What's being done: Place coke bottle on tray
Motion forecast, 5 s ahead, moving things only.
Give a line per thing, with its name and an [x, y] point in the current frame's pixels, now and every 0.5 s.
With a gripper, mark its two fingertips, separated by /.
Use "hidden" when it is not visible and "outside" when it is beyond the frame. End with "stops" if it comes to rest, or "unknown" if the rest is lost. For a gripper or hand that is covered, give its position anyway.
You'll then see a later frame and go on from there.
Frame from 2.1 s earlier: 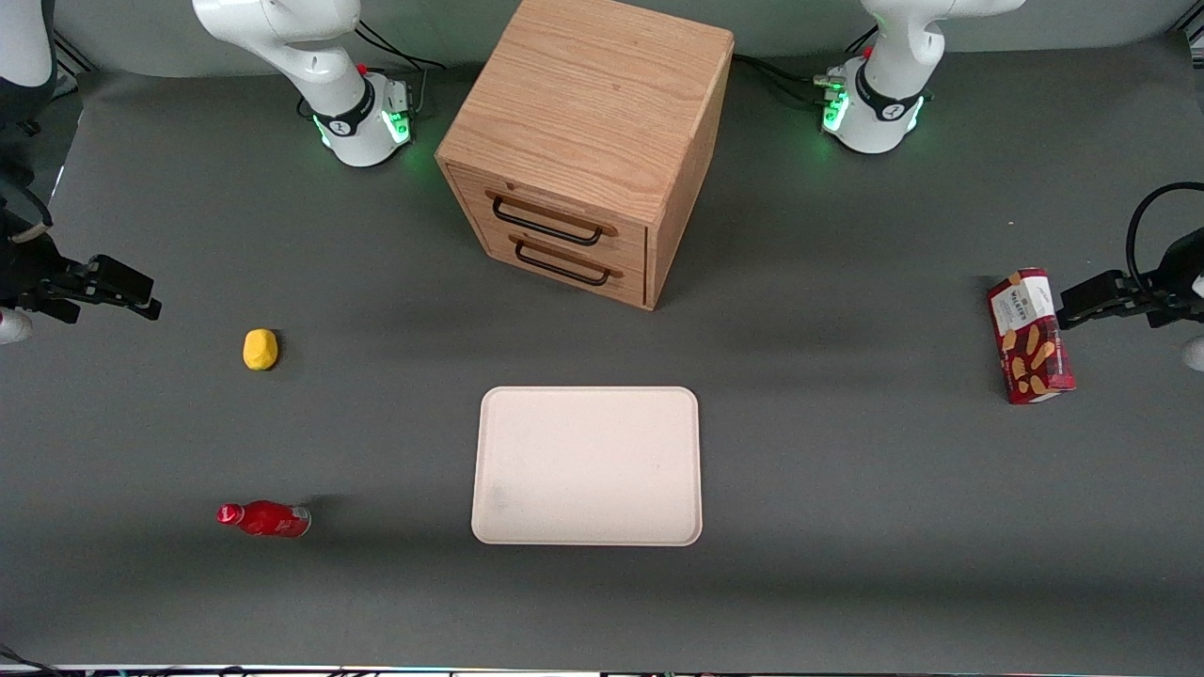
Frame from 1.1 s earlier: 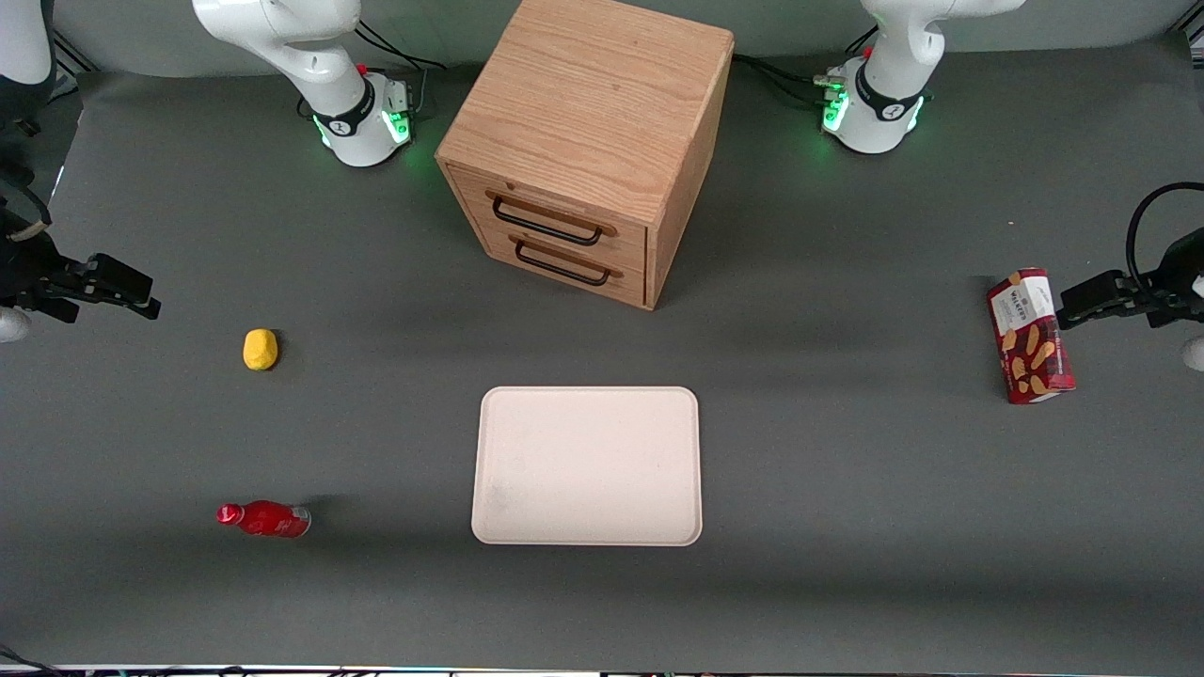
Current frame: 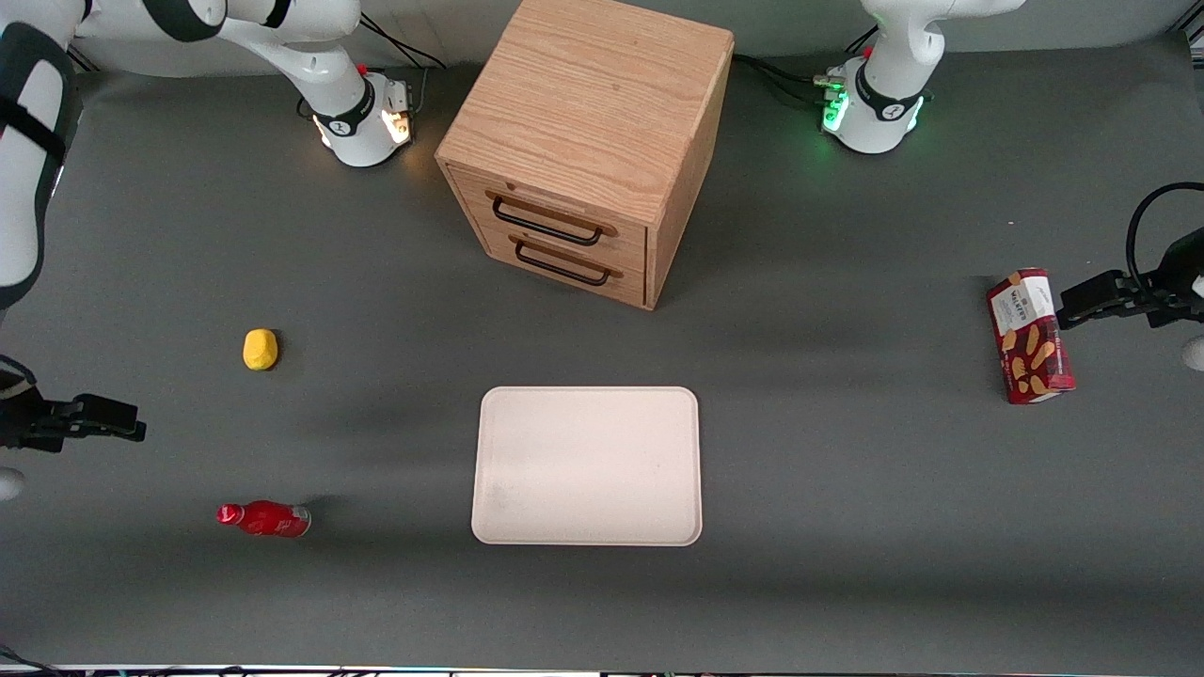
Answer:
red coke bottle: [267, 519] [267, 519] [267, 519] [267, 519] [267, 519] [267, 519] [267, 519] [267, 518] [237, 501] [177, 460] [120, 408]
gripper: [67, 445]/[142, 436] [77, 480]/[148, 467] [131, 509]/[198, 494] [187, 518]/[246, 505] [201, 514]/[258, 502] [199, 520]/[257, 507] [209, 521]/[262, 509] [231, 519]/[251, 515] [210, 504]/[231, 499] [104, 452]/[130, 446] [54, 396]/[83, 389]

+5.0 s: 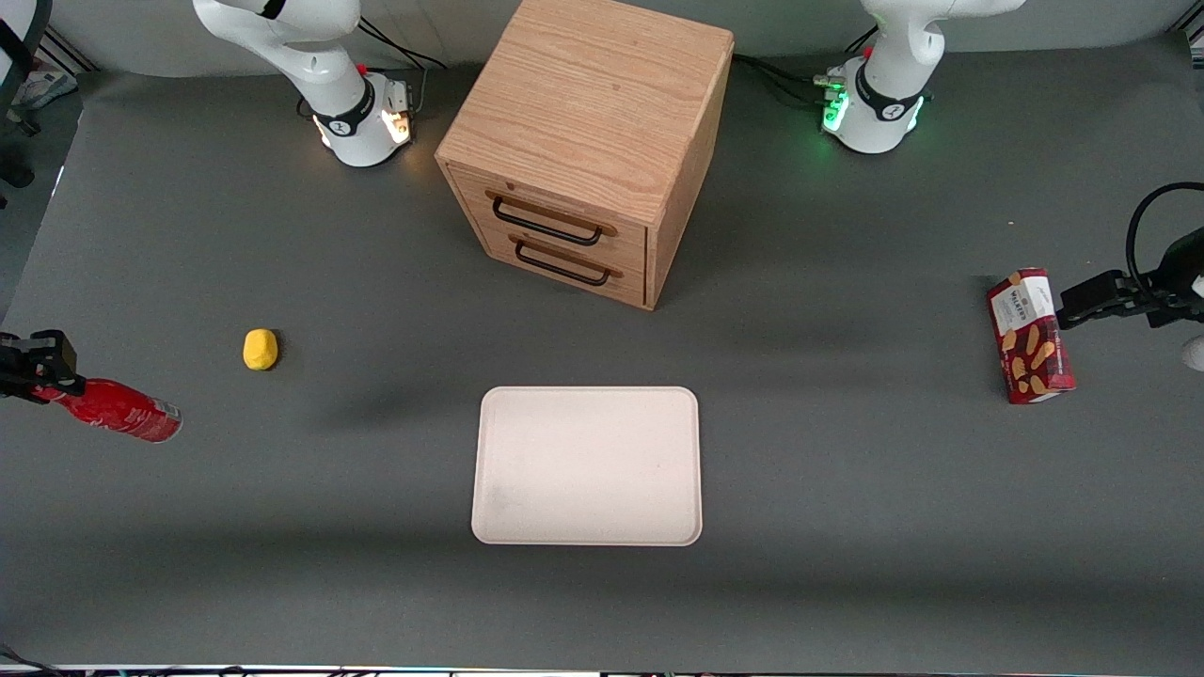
red coke bottle: [117, 408] [227, 403] [360, 383] [414, 409] [450, 454] [473, 469] [485, 469] [492, 466] stops
gripper: [54, 397]/[83, 390] [172, 388]/[200, 382] [319, 361]/[346, 359] [373, 393]/[397, 393] [417, 442]/[439, 444] [446, 459]/[466, 461] [460, 458]/[480, 461] [473, 453]/[492, 456] [476, 456]/[495, 460] [456, 451]/[510, 461] [448, 447]/[506, 458]

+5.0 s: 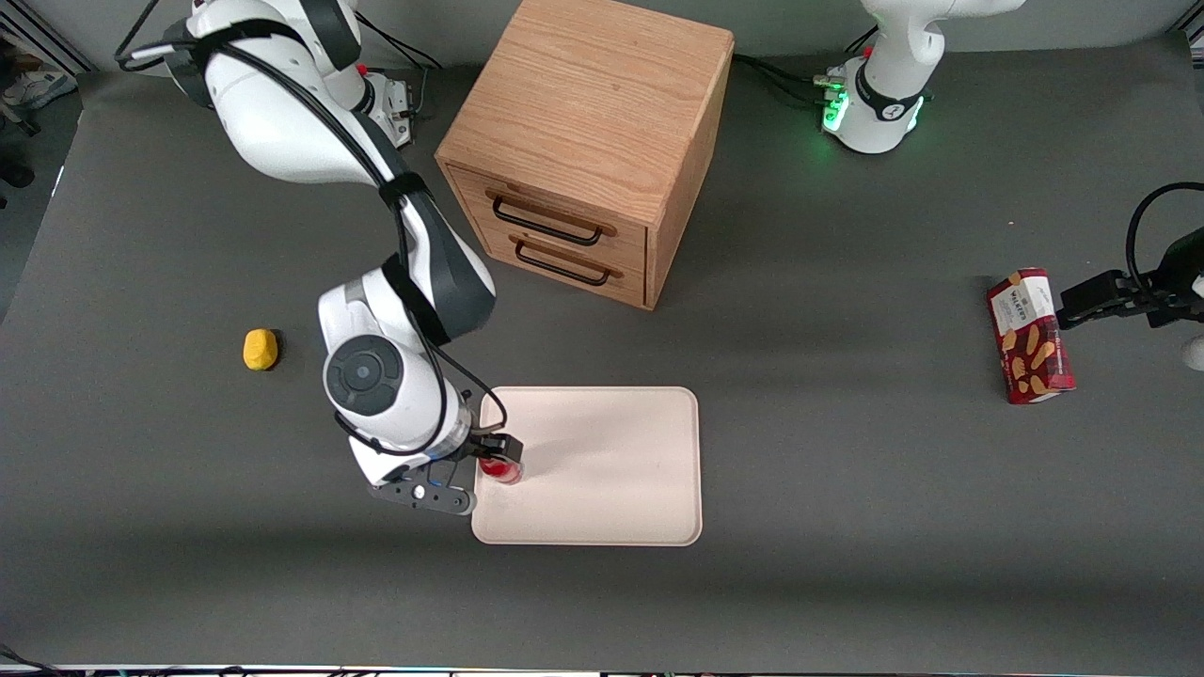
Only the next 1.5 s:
gripper: [449, 448]/[507, 458] [393, 382]/[460, 393] [318, 344]/[390, 351] [164, 339]/[237, 335]

